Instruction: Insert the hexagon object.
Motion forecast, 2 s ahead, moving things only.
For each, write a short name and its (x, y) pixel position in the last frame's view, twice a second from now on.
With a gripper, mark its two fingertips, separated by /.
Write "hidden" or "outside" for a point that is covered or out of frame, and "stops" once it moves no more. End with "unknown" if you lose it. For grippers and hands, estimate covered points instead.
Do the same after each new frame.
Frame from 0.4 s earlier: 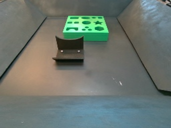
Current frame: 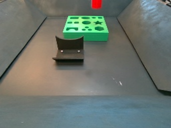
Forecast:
red hexagonal peg: (97, 2) (104, 14) (100, 20) (99, 19) (99, 23)
robot gripper: outside (98, 10)/(110, 10) (94, 16)/(106, 16) (94, 15)/(106, 15) (94, 21)/(105, 21)

